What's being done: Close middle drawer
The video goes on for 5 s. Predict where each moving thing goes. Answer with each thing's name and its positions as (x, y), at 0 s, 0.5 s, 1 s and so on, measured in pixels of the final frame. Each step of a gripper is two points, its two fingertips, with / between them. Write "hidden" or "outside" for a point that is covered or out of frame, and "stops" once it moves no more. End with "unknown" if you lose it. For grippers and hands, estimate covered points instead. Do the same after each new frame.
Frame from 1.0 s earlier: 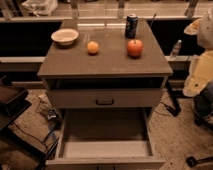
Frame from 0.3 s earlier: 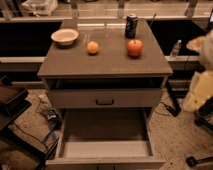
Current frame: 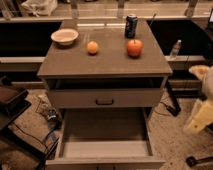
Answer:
gray drawer with black handle: (105, 137) (105, 137) (105, 137) (105, 137) (105, 137) (105, 137) (105, 137) (105, 136) (105, 135) (105, 131) (105, 125)
robot gripper: (190, 70)/(186, 130) (184, 102)/(183, 162) (182, 109)/(181, 165) (170, 137)/(171, 167) (157, 164)/(160, 169) (153, 168)/(157, 169) (148, 168)/(151, 169) (140, 169)/(144, 169) (134, 168)/(138, 169) (131, 163)/(133, 168) (130, 160)/(131, 164)

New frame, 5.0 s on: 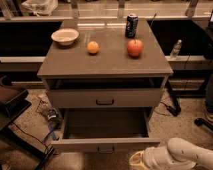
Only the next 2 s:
gray drawer with black handle: (105, 125) (105, 118) (105, 116) (105, 115) (105, 112)
robot gripper: (130, 160)/(131, 164) (125, 144)/(126, 147) (123, 138)/(123, 141) (124, 135)/(124, 138) (124, 130)/(125, 133)

